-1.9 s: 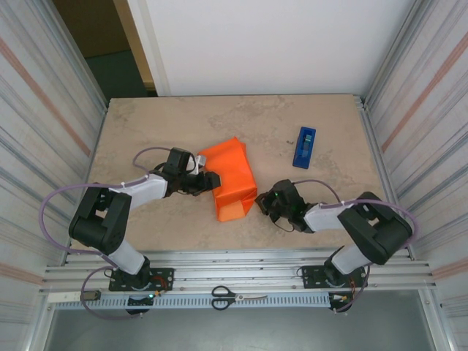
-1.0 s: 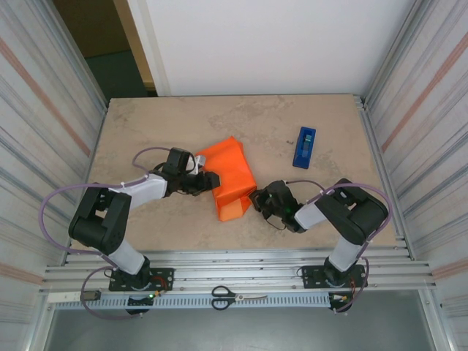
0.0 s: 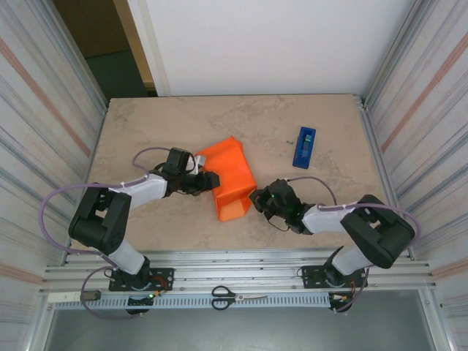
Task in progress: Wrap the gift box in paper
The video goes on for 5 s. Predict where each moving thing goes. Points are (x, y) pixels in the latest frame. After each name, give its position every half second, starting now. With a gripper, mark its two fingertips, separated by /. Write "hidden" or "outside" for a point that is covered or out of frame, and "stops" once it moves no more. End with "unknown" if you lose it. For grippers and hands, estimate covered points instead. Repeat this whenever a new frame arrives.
robot's left gripper: (212, 188)/(220, 184) (212, 188)/(220, 184) (212, 188)/(220, 184) (212, 188)/(220, 184) (211, 188)/(220, 184) (211, 187)/(219, 184) (211, 187)/(219, 184) (211, 187)/(219, 184) (211, 187)/(219, 184) (212, 184)/(221, 182) (213, 172)/(225, 170)
robot's right gripper: (249, 196)/(249, 196) (247, 204)/(247, 205) (242, 209)/(242, 210) (257, 197)/(257, 197) (254, 195)/(254, 195) (251, 193)/(251, 194) (255, 191)/(255, 191) (253, 193)/(254, 194) (249, 202)/(249, 202) (254, 202)/(255, 202) (262, 170)/(271, 178)

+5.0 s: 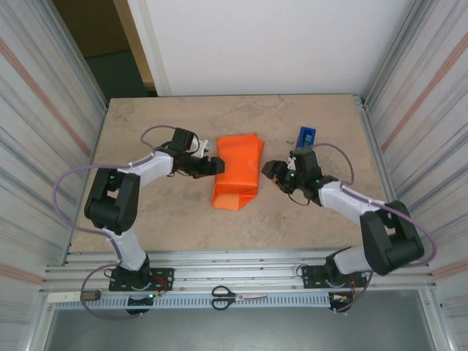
robot's left gripper: (213, 172)/(225, 170) (189, 180)/(196, 177) (202, 193)/(202, 193) (209, 196)/(209, 196) (212, 196)/(213, 196) (217, 198)/(217, 198) (220, 198)/(220, 197) (224, 196)/(224, 195) stops
robot's right gripper: (262, 170)/(272, 178) (246, 161)/(261, 172) (246, 165)/(260, 174) (245, 164)/(262, 175) (243, 172)/(258, 182) stops

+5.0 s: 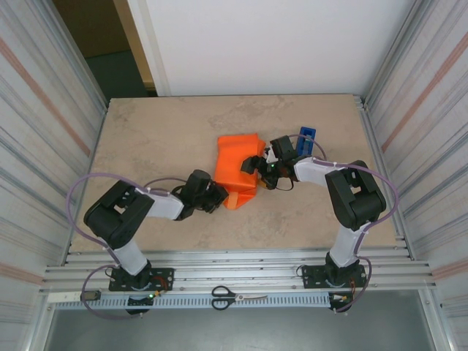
robot's left gripper: (227, 196)/(228, 195) (227, 199)/(227, 199) (230, 201)/(230, 201) (228, 194)/(228, 193) (220, 194)/(220, 194) (219, 194)/(219, 194) (221, 194)/(221, 194) (222, 194)/(222, 194) (223, 192)/(223, 192) (227, 198)/(227, 198) (204, 162)/(216, 157)

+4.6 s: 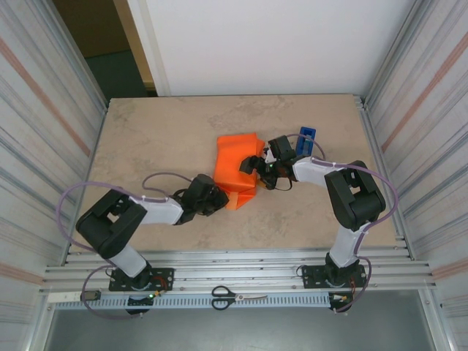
robot's left gripper: (226, 199)/(227, 198) (197, 157)/(210, 151) (208, 170)/(220, 160) (222, 180)/(232, 171) (207, 172)/(220, 164) (197, 172)/(210, 164) (201, 169)/(211, 161) (187, 165)/(204, 157) (205, 175)/(218, 168) (211, 176)/(223, 168) (206, 174)/(217, 165)
robot's right gripper: (240, 171)/(255, 182) (241, 166)/(258, 178) (241, 163)/(256, 175) (246, 160)/(261, 171) (258, 156)/(276, 169) (252, 159)/(273, 170) (283, 172)/(296, 185) (277, 190)/(289, 200) (265, 207)/(271, 213) (253, 204)/(257, 209) (248, 203)/(251, 207)

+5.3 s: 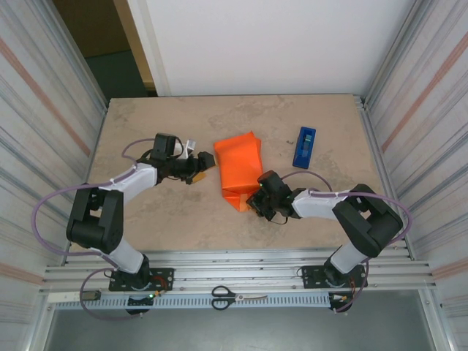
robot's left gripper: (206, 174)/(217, 165) (204, 176)/(216, 169) (214, 181)/(228, 198) (230, 181)/(234, 206) (233, 176)/(237, 197) (236, 179)/(239, 193) (238, 178)/(242, 191) (238, 178)/(243, 192) (238, 177)/(244, 196) (236, 178)/(241, 199) (238, 174)/(242, 191)
robot's right gripper: (248, 203)/(251, 206) (244, 196)/(248, 201) (243, 192)/(247, 197) (244, 192)/(248, 197) (243, 191)/(247, 196) (249, 186)/(253, 192) (256, 195)/(257, 196) (249, 195)/(250, 196) (254, 188)/(254, 188) stops

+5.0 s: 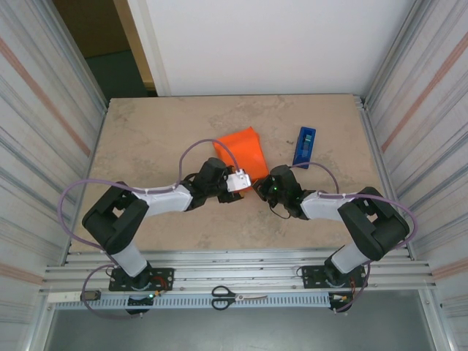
gift box wrapped in orange paper: (243, 160) (244, 159) (244, 159) (244, 159) (244, 158) (245, 156) (246, 156) (248, 155) stops
robot's left gripper: (238, 174)/(242, 191) (239, 174)/(243, 184) (240, 174)/(246, 188) (243, 176)/(248, 199) (242, 176)/(246, 197) (242, 174)/(245, 185) (244, 173)/(247, 183) (248, 171)/(252, 181) (248, 171)/(253, 182) (248, 170)/(254, 189) (248, 169)/(251, 180)
robot's right gripper: (254, 185)/(254, 185) (256, 186)/(256, 186) (256, 188)/(256, 188) (255, 187)/(256, 188) (255, 187)/(255, 187) (255, 187)/(256, 188) (253, 190)/(254, 191) (258, 184)/(259, 184) (259, 177)/(259, 177) stops

